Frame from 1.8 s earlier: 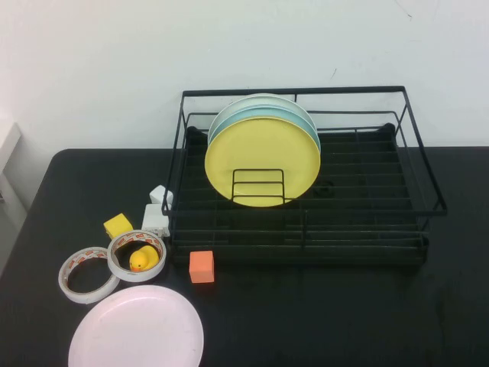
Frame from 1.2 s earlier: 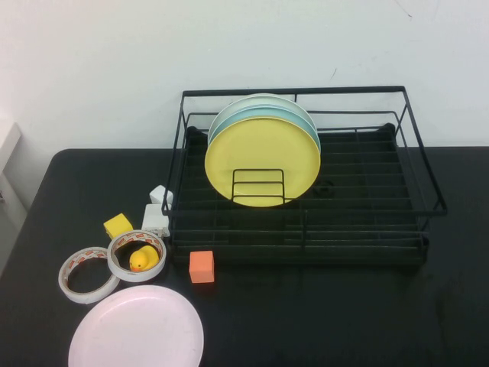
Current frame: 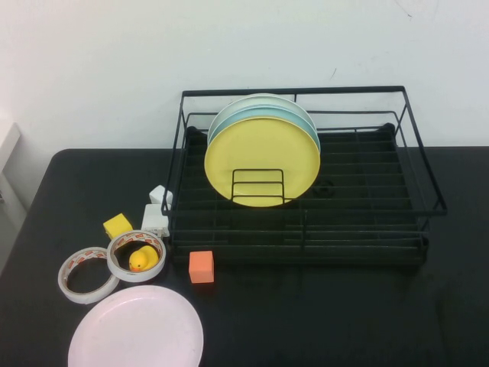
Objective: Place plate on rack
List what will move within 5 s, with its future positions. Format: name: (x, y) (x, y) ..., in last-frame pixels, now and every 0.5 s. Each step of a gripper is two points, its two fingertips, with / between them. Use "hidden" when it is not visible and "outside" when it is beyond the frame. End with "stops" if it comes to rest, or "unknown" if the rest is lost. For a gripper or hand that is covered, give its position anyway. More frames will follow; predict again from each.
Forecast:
pale pink plate: (136, 341) (136, 341) (136, 341) (136, 341) (139, 337) (142, 333) (156, 326) (208, 308) (261, 289) (329, 307) (358, 311)
robot's left gripper: outside (20, 328)/(20, 328) (33, 334)/(52, 330) (59, 346)/(90, 337) (57, 364)/(82, 354) (70, 364)/(94, 353) (96, 358)/(98, 357) (139, 340)/(139, 340) (169, 255)/(169, 255) (253, 264)/(253, 264) (277, 267)/(277, 267)
robot's right gripper: outside outside outside outside outside outside outside outside outside (463, 274)/(484, 240) (410, 310)/(414, 276)

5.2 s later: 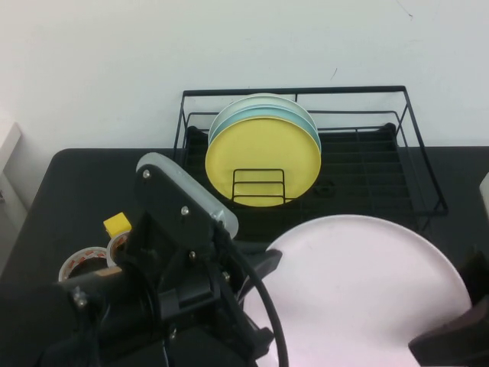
pale pink plate: (357, 302) (359, 269) (357, 183) (291, 82) (253, 119) (251, 136) (260, 155) (262, 172) stops
robot's left gripper: (274, 254)/(275, 254) (259, 223)/(278, 237) (95, 162)/(123, 164) (109, 291)/(109, 291) outside outside outside outside outside (77, 325)/(77, 325) (79, 326)/(79, 326)
robot's right gripper: (411, 352)/(411, 313) (406, 274)/(409, 264) (400, 177)/(402, 165) (331, 77)/(333, 67) (285, 111)/(287, 103) (281, 127)/(283, 119) (289, 146)/(295, 130) (301, 67)/(316, 39) outside outside outside

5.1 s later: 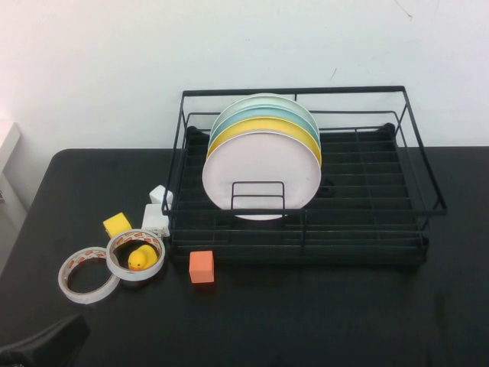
robot's left gripper: (79, 326)/(79, 326) (79, 326)/(79, 326) (79, 326)/(79, 326) (79, 326)/(79, 326) (79, 326)/(79, 326) (76, 325)/(76, 325) (55, 307)/(55, 307) (1, 349)/(1, 349) outside outside outside

